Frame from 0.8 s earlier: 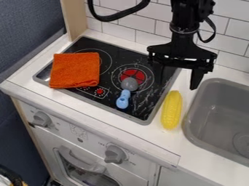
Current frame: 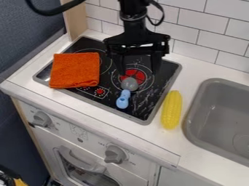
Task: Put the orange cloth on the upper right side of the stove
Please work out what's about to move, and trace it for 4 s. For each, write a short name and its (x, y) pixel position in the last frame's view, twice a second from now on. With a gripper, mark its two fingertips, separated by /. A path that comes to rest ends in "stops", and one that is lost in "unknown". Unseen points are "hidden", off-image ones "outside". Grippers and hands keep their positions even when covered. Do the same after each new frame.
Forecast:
orange cloth: (75, 70) (75, 70) (75, 70) (75, 70) (77, 65) (90, 58) (114, 61) (139, 67) (164, 73)
black robot gripper: (122, 75)/(155, 73) (99, 76)/(130, 73) (77, 77)/(105, 73) (59, 79)/(85, 74) (62, 74)/(87, 69) (75, 64)/(99, 61) (99, 66)/(123, 64) (123, 71)/(149, 71) (148, 76)/(175, 78)

